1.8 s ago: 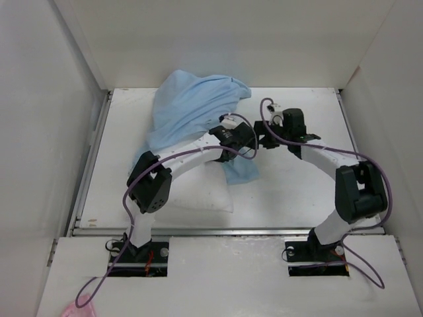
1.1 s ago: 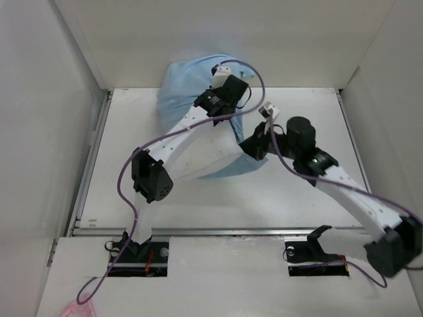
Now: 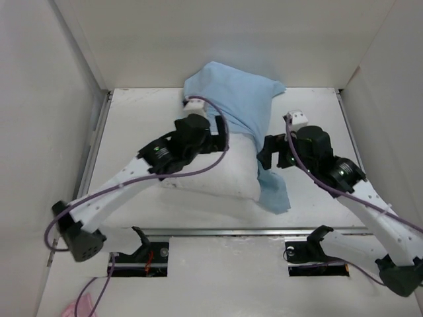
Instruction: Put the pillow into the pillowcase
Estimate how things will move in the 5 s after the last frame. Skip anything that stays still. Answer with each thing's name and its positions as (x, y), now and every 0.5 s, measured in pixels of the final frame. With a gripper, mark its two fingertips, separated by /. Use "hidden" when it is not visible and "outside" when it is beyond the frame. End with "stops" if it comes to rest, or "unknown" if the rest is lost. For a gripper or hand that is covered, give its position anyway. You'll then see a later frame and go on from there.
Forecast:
white pillow: (222, 141) (223, 141) (231, 140) (250, 129) (250, 128) (248, 129) (245, 134) (245, 132) (238, 128) (223, 131) (219, 135)
light blue pillowcase: (233, 127) (233, 127) (235, 128) (242, 131) (244, 131) (245, 130) (245, 130) (242, 129) (236, 129) (226, 128) (222, 130)
robot's left gripper: (201, 139)/(226, 138) (142, 158)/(162, 142) (146, 153)/(165, 139) (194, 154)/(213, 154) (219, 145)/(219, 145) (211, 145)/(211, 145) (206, 147)/(206, 147) (204, 147)/(204, 147) (197, 138)/(197, 138) (156, 146)/(180, 138) (188, 146)/(213, 147)
robot's right gripper: (256, 155)/(279, 149) (186, 143)/(209, 134) (213, 143)/(214, 143) (245, 116)/(246, 116) (244, 115)/(244, 115) (228, 110)/(248, 104) (221, 159)/(233, 136) (229, 133)/(229, 133) (239, 96)/(240, 96) (179, 127)/(201, 118) (210, 158)/(227, 145)

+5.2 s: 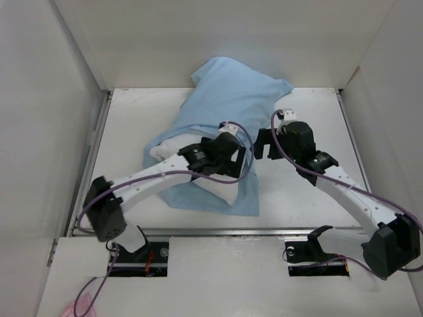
white pillow: (217, 136) (226, 132) (247, 126) (261, 122) (261, 124) (262, 124) (266, 119) (271, 112) (274, 109) stops
light blue pillowcase: (220, 131) (229, 131) (253, 131) (268, 131) (268, 131) (268, 131) (271, 128) (276, 124) (280, 121) stops
robot's left gripper: (211, 162)/(234, 169) (218, 162)/(219, 162) (225, 140)/(225, 140) (218, 145)/(237, 145) (189, 150)/(192, 149) (178, 155)/(185, 151) (176, 153)/(185, 148) (203, 137)/(215, 132) (212, 131)/(228, 124) (215, 127)/(229, 115) (228, 111)/(228, 111)
robot's right gripper: (249, 148)/(270, 145) (249, 164)/(251, 164) (258, 181)/(258, 181) (256, 198)/(272, 190) (231, 145)/(250, 134) (200, 135)/(213, 116) (215, 120)/(215, 119) (232, 88)/(233, 87) stops

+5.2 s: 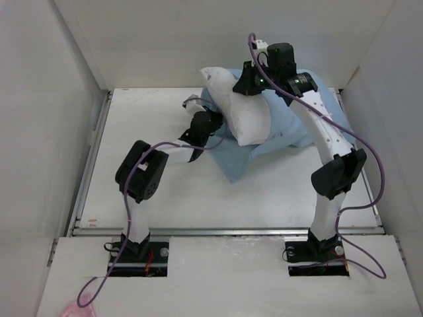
white pillow: (276, 110) (272, 121) (269, 121) (264, 122) (248, 124) (241, 126) (248, 128) (244, 125) (248, 126) (253, 125) (257, 125)
light blue pillowcase: (281, 121) (275, 122) (268, 122) (266, 121) (255, 121) (250, 122) (252, 120) (249, 119) (253, 121) (257, 122) (260, 122)
robot's left gripper: (219, 114)/(219, 114) (187, 124)/(187, 124) (178, 111)/(178, 111) (177, 109)/(177, 109) (170, 104)/(170, 104) (166, 108)/(166, 108) (157, 101)/(157, 101) (146, 78)/(146, 78) (161, 112)/(168, 107) (172, 137)/(185, 126) (181, 132)/(181, 132)
robot's right gripper: (234, 88)/(235, 88) (229, 116)/(230, 115) (228, 121)/(229, 120) (211, 132)/(218, 117) (184, 107)/(191, 87) (177, 109)/(177, 108) (197, 121)/(197, 121) (187, 119)/(188, 119) (192, 119)/(192, 119) (196, 117)/(196, 117) (201, 115)/(201, 115)

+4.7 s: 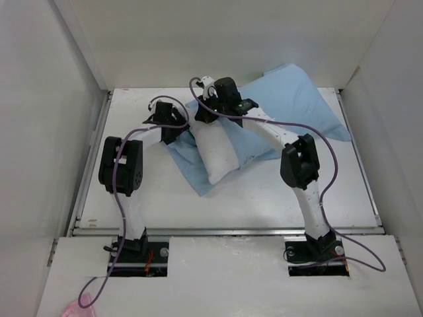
white pillow: (254, 124) (258, 125) (247, 125) (239, 127) (228, 126) (227, 128) (226, 129) (219, 128) (219, 129) (229, 129) (229, 130)
light blue pillowcase: (259, 122) (261, 122) (255, 119) (247, 120) (238, 122) (237, 123) (235, 123) (229, 121) (229, 122) (237, 122) (237, 124)
robot's left gripper: (176, 137)/(187, 128) (181, 130)/(181, 130) (169, 111)/(169, 111) (164, 113)/(164, 113) (157, 109)/(157, 109) (152, 109)/(152, 109) (149, 112)/(149, 112) (138, 101)/(138, 101) (155, 107)/(155, 107) (160, 108)/(160, 108) (157, 110)/(157, 110)
robot's right gripper: (196, 117)/(196, 117) (204, 114)/(204, 114) (195, 118)/(195, 117) (186, 121)/(192, 109) (162, 116)/(170, 97) (157, 104)/(157, 103) (174, 125)/(174, 125) (157, 113)/(157, 113) (163, 131)/(168, 113) (164, 115)/(170, 98) (158, 110)/(162, 100)

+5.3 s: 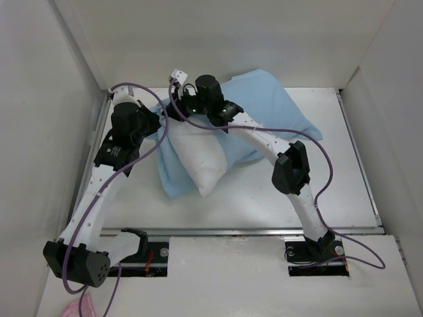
white pillow: (229, 131) (231, 133) (231, 129) (237, 131) (248, 129) (265, 123) (270, 123) (277, 120) (281, 118) (279, 115) (279, 113)
light blue pillowcase: (237, 125) (239, 126) (241, 124) (243, 129) (253, 131) (269, 126) (274, 128) (280, 126) (284, 124) stops
robot's left gripper: (156, 115)/(156, 115) (154, 112)/(154, 112) (163, 118)/(163, 118) (153, 122)/(172, 111) (191, 141)/(197, 138) (184, 113)/(202, 106) (156, 130)/(175, 120) (170, 132)/(187, 123) (206, 119)/(220, 113) (214, 113)/(226, 106) (219, 104)/(229, 97)
robot's right gripper: (163, 112)/(164, 111) (177, 123)/(177, 123) (165, 117)/(178, 107) (193, 91)/(208, 75) (228, 114)/(245, 107) (213, 138)/(224, 118) (206, 139)/(212, 119) (219, 113)/(219, 112) (229, 92)/(229, 91) (227, 83)/(228, 83) (231, 82)/(232, 82)

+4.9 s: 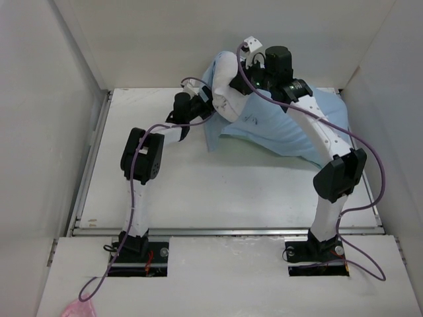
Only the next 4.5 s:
white pillow: (278, 114) (284, 112) (285, 119) (286, 125) (278, 127) (269, 129) (266, 131) stops
light blue pillowcase: (282, 122) (288, 119) (285, 125) (283, 130) (275, 132) (267, 133) (262, 135) (260, 137) stops
robot's left gripper: (218, 108)/(228, 100) (234, 93)/(234, 92) (208, 107)/(208, 107) (200, 108)/(200, 108) (201, 110)/(201, 110) (193, 113)/(193, 113) (207, 133)/(227, 130) (181, 84)/(194, 79) (198, 120)/(200, 120) (201, 108)/(201, 108)
robot's right gripper: (229, 83)/(230, 82) (235, 88)/(235, 87) (241, 92)/(242, 91) (219, 113)/(220, 112) (221, 84)/(242, 75) (233, 114)/(246, 111) (239, 109)/(254, 106) (230, 118)/(241, 113) (212, 129)/(223, 123) (223, 121)/(223, 121)

